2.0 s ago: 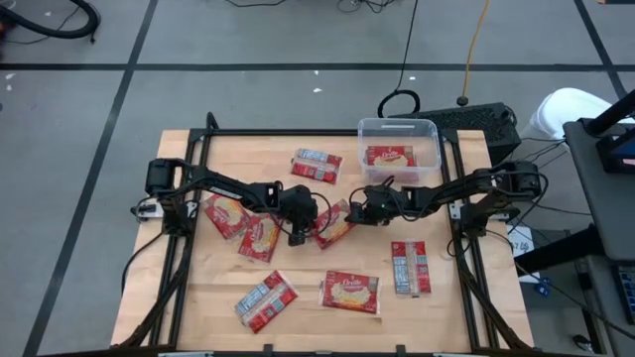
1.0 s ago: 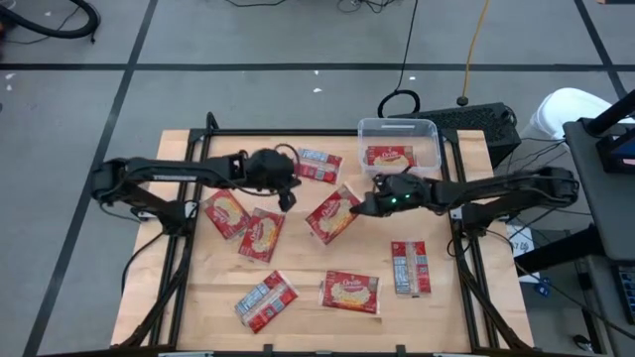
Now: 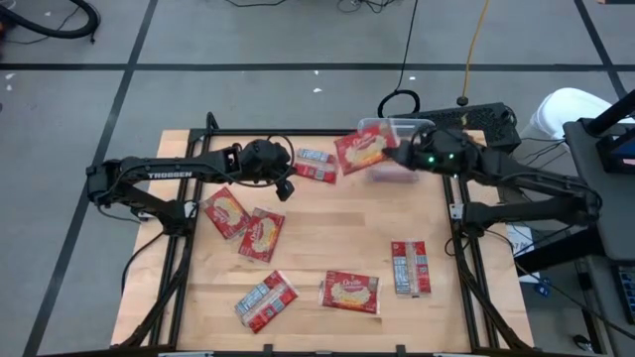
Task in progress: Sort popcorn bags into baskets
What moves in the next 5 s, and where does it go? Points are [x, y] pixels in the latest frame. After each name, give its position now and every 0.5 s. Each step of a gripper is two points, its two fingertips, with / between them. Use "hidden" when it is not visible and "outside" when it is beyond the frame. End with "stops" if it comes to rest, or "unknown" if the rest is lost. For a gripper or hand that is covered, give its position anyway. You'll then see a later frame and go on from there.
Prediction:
red popcorn bag: [365, 148] [383, 132] [392, 131] [389, 142] [391, 144] [393, 150] [395, 156] stops
robot's left gripper: [296, 170]/[296, 171] [297, 174]/[297, 175] [298, 179]/[299, 180] [298, 179]/[299, 180] [297, 176]/[298, 177] [297, 175]/[298, 176] [296, 176]/[297, 177] [285, 182]/[286, 183] [281, 184]/[282, 185] [283, 190]/[284, 191] [285, 197]/[286, 198]
robot's right gripper: [382, 151]/[383, 151] [400, 132]/[400, 132] [407, 135]/[407, 135] [401, 145]/[402, 145] [402, 141]/[403, 141] [406, 146]/[408, 147] [407, 144]/[411, 145] [410, 138]/[414, 139] [396, 144]/[399, 145] [378, 173]/[381, 173] [381, 212]/[384, 211]

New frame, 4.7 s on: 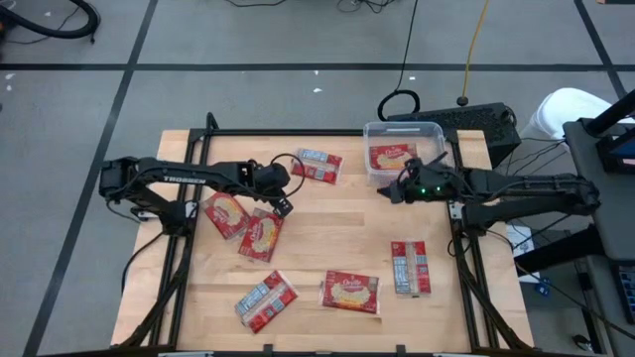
red popcorn bag: [411, 268] [411, 268] [411, 268] [411, 268] [409, 270] [406, 273] [402, 274] [398, 274] [397, 274] [392, 275] [378, 273]
robot's left gripper: [284, 194]/[285, 195] [285, 197]/[286, 198] [291, 210]/[292, 211] [296, 243]/[297, 244] [303, 260]/[303, 260] [306, 247]/[307, 247] [310, 238]/[311, 238] [313, 232]/[314, 233] [313, 230]/[314, 231] [314, 231]/[314, 231] [314, 224]/[315, 224]
robot's right gripper: [378, 189]/[381, 189] [394, 230]/[398, 229] [419, 246]/[423, 244] [422, 252]/[430, 247] [414, 256]/[423, 250] [413, 250]/[416, 247] [391, 246]/[391, 246] [396, 256]/[396, 255] [388, 260]/[387, 245] [383, 258]/[381, 249] [368, 250]/[368, 249]

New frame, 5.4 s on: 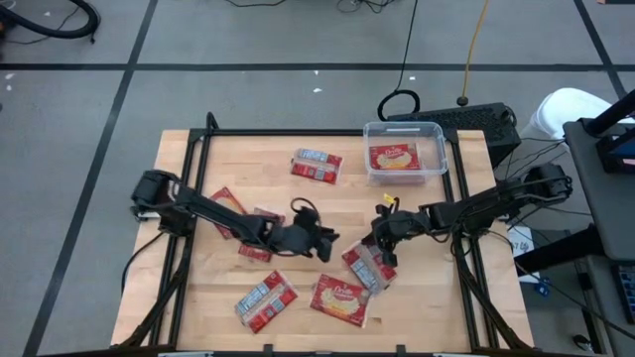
red popcorn bag: [369, 266] [370, 263] [372, 253] [339, 220] [331, 188] [335, 183] [330, 161] [329, 154] [331, 154] [331, 149] [335, 154]
robot's left gripper: [334, 231]/[339, 235] [350, 248]/[359, 256] [357, 249]/[357, 249] [320, 206]/[320, 207] [321, 194]/[321, 194] [325, 189]/[325, 190] [322, 166]/[322, 167] [321, 158]/[321, 158] [322, 160]/[322, 160] [323, 160]/[323, 162] [302, 146]/[310, 158]
robot's right gripper: [361, 241]/[361, 241] [361, 238]/[361, 238] [363, 232]/[363, 231] [372, 217]/[372, 213] [369, 226]/[369, 226] [365, 194]/[366, 200] [358, 164]/[357, 172] [342, 163]/[342, 171] [337, 155]/[336, 163] [336, 155]/[336, 157] [348, 145]/[348, 146]

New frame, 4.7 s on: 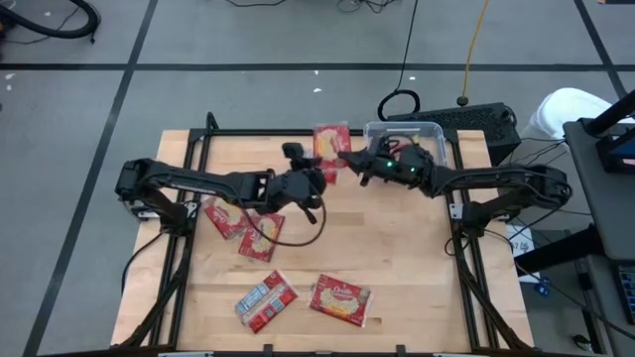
red popcorn bag: [331, 145] [338, 161] [341, 182] [341, 197] [341, 187] [337, 164] [336, 139] [340, 126] [345, 129] [359, 133] [374, 133]
robot's left gripper: [321, 158]/[323, 164] [280, 134]/[289, 144] [277, 146]/[281, 148] [324, 182]/[325, 182] [333, 194]/[333, 195] [332, 182]/[332, 182] [321, 133]/[322, 133] [331, 132]/[331, 132] [335, 135]/[335, 135] [330, 130]/[332, 133] [316, 138]/[323, 142]
robot's right gripper: [338, 152]/[338, 153] [352, 155]/[352, 155] [354, 185]/[354, 185] [361, 203]/[360, 203] [359, 199]/[359, 199] [358, 185]/[357, 185] [370, 146]/[369, 146] [373, 126]/[373, 125] [361, 129]/[360, 128] [367, 134]/[367, 134] [388, 132]/[389, 132]

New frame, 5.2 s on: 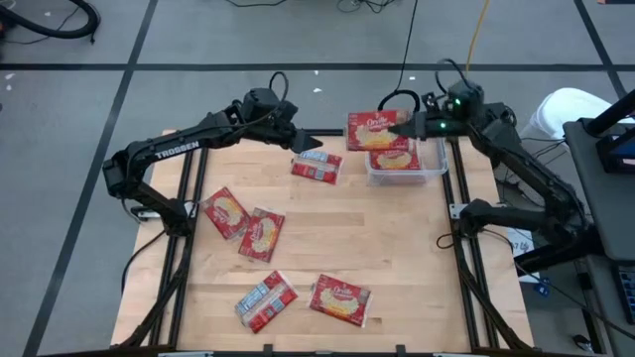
red popcorn bag: [378, 131] [395, 124] [403, 130] [407, 138] [406, 143] [405, 145] [402, 150] [394, 156] stops
robot's left gripper: [313, 140]/[321, 144] [313, 140]/[322, 143] [309, 130]/[319, 135] [310, 129]/[318, 136] [310, 129]/[318, 137] [310, 130]/[319, 137] [312, 137]/[320, 144] [306, 145]/[315, 154] [274, 176]/[286, 183] [243, 226]/[259, 232] [239, 244]/[252, 253]
robot's right gripper: [389, 128]/[389, 128] [402, 121]/[402, 121] [417, 130]/[417, 130] [413, 136]/[414, 136] [414, 137]/[415, 137] [412, 137]/[414, 137] [413, 138]/[423, 139] [407, 128]/[417, 129] [383, 140]/[391, 137] [375, 155]/[380, 149] [374, 165]/[377, 157]

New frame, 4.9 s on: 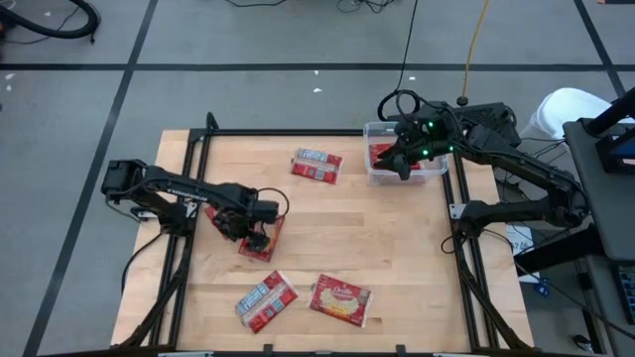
red popcorn bag: [261, 235] [261, 235] [269, 232] [282, 226] [296, 220] [311, 218] [320, 215] [325, 209] [335, 193] [349, 171] [363, 149]
robot's left gripper: [235, 241]/[249, 250] [239, 246]/[252, 255] [240, 246]/[253, 254] [247, 246]/[248, 247] [272, 222]/[272, 223] [285, 217]/[285, 217] [293, 217]/[293, 217] [300, 213]/[300, 213] [295, 198]/[302, 207] [286, 186]/[294, 193] [287, 186]/[293, 192]
robot's right gripper: [374, 165]/[377, 157] [374, 164]/[377, 157] [374, 164]/[377, 157] [373, 162]/[377, 155] [369, 165]/[373, 159] [343, 192]/[346, 182] [329, 210]/[330, 198] [327, 203]/[327, 199] [333, 184]/[333, 184] [350, 160]/[350, 160] [372, 135]/[372, 134]

